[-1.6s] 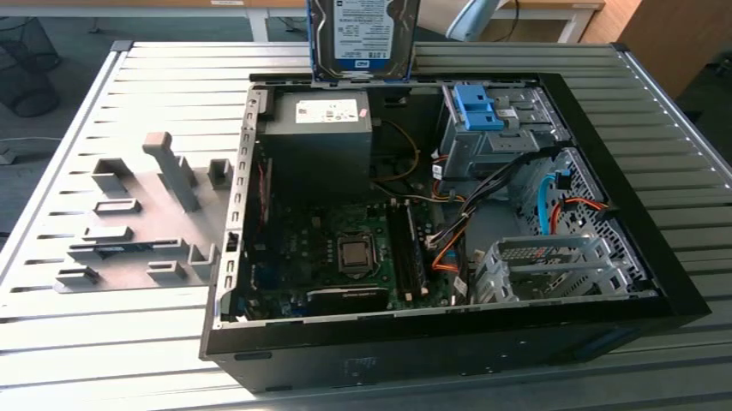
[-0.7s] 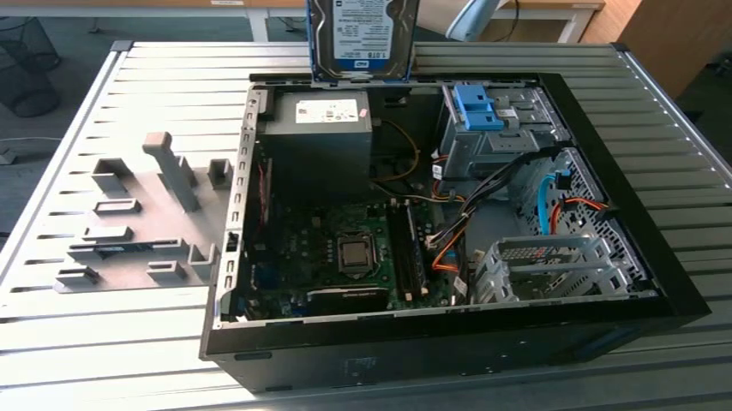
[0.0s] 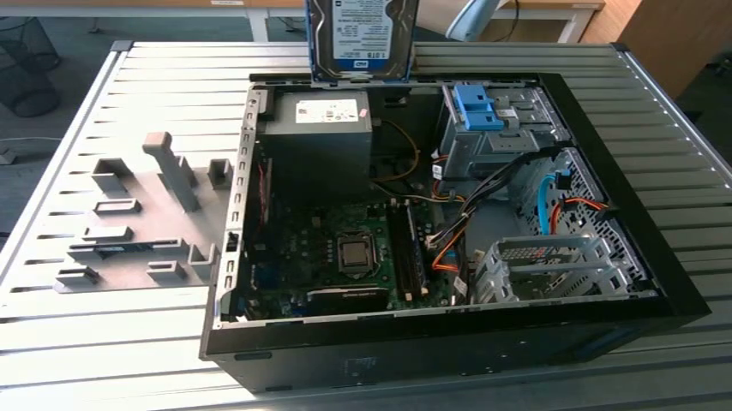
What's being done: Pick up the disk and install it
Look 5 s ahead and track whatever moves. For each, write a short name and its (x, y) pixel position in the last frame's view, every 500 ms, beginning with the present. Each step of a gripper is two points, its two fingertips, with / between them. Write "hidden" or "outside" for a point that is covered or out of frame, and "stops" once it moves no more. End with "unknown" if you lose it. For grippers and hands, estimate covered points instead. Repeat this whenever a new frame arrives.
hard disk in blue caddy: (361, 18) (349, 18) (342, 18) (342, 20) (342, 23) (343, 29) (343, 33) (344, 38) stops
gripper: outside outside outside outside outside outside outside/(314, 4) outside/(314, 10) stops

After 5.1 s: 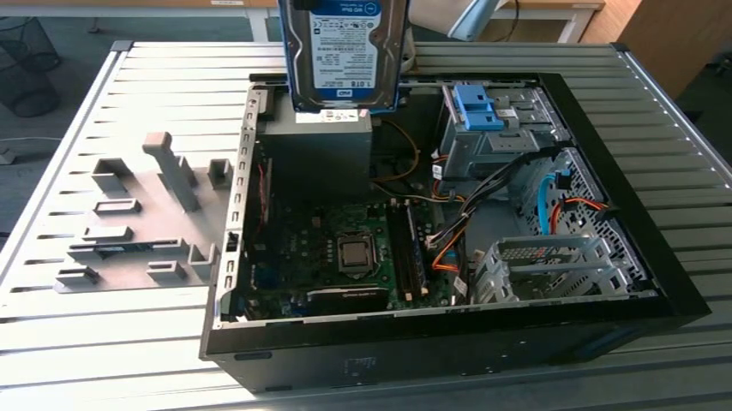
hard disk in blue caddy: (344, 42) (357, 44) (366, 47) (373, 54) (374, 56) (374, 56) (374, 56) (374, 57) (374, 58) stops
gripper: outside/(315, 13) outside/(325, 16) (342, 3)/(344, 19) (343, 15)/(345, 32) (343, 15)/(345, 33) (343, 15)/(345, 33) (343, 15)/(345, 33) (343, 16)/(345, 33) (344, 17)/(345, 35) (344, 21)/(346, 39) (345, 25)/(347, 43)

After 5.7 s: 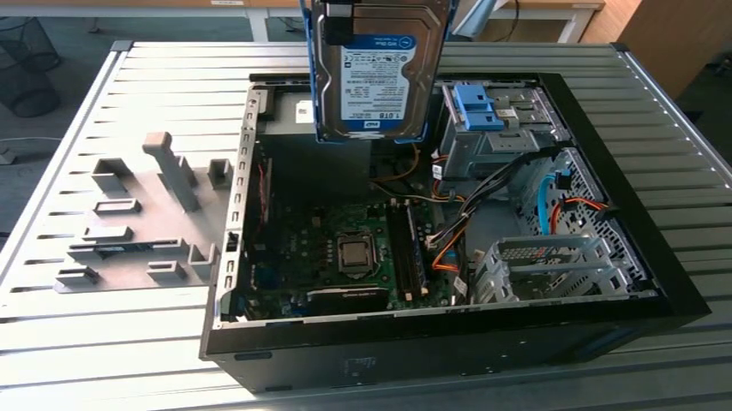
hard disk in blue caddy: (375, 67) (376, 67) (378, 67) (378, 68) (379, 69) (380, 69) (386, 76) (395, 84) (403, 91) (411, 99) (422, 105)
gripper: (345, 28)/(347, 46) (346, 28)/(348, 46) (348, 28)/(349, 46) (349, 28)/(350, 46) (349, 28)/(351, 46) (350, 30)/(352, 49) (351, 37)/(353, 57) (353, 51)/(355, 72) (355, 62)/(357, 85) (371, 63)/(374, 86) (399, 65)/(404, 87)

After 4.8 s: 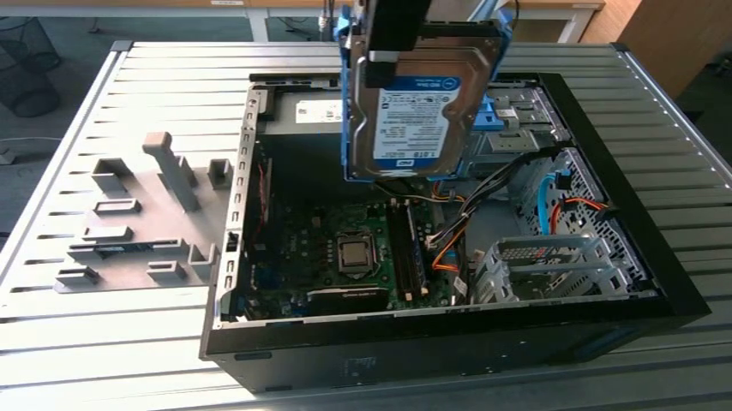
hard disk in blue caddy: (416, 104) (430, 108) (443, 112) (456, 116) (469, 119) (477, 129) (483, 139) (485, 143) (485, 143) (491, 142) (500, 142)
gripper: (387, 64)/(392, 86) (415, 65)/(421, 87) (432, 66)/(438, 88) (433, 68)/(439, 90) (436, 79)/(443, 103) (441, 92)/(449, 116) (447, 103)/(455, 129) (447, 103)/(455, 129) (448, 103)/(456, 129) (448, 103)/(456, 129) (466, 102)/(475, 128)

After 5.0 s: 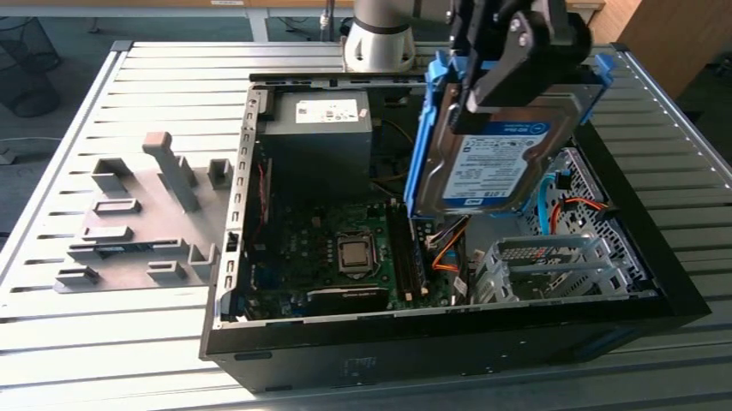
hard disk in blue caddy: (500, 142) (525, 141) (545, 142) (549, 152) (551, 159) (564, 163) (579, 170) (594, 178) (599, 184) (604, 190) (605, 194)
gripper: (466, 102)/(475, 128) (495, 102)/(506, 127) (511, 103)/(522, 128) (515, 116)/(527, 142) (516, 122)/(529, 149) (532, 127)/(546, 153) (551, 131)/(566, 157) (564, 141)/(579, 168) (570, 150)/(585, 177) (578, 154)/(593, 181) (576, 159)/(591, 186)

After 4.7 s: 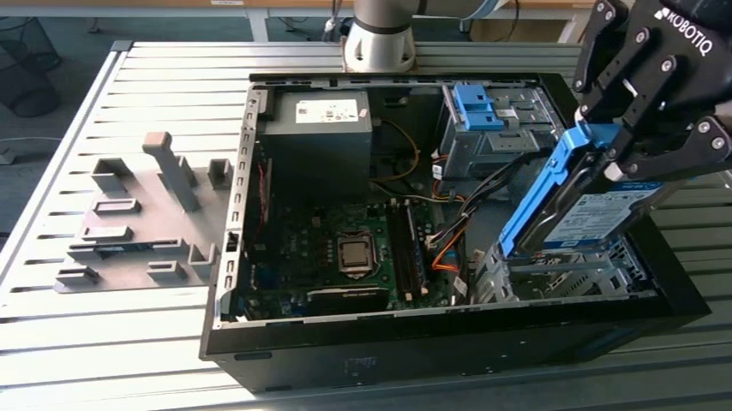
hard disk in blue caddy: (606, 192) (604, 195) (602, 198) (600, 201) (598, 203) (596, 205) (594, 207) (583, 219) (566, 239) (548, 258) (538, 269)
gripper: (578, 155)/(593, 182) (575, 161)/(590, 187) (576, 163)/(591, 190) (575, 167)/(589, 193) (572, 171)/(585, 197) (570, 173)/(584, 200) (570, 174)/(584, 200) (569, 174)/(583, 200) (567, 172)/(584, 205) (562, 179)/(579, 212) (559, 189)/(572, 216)

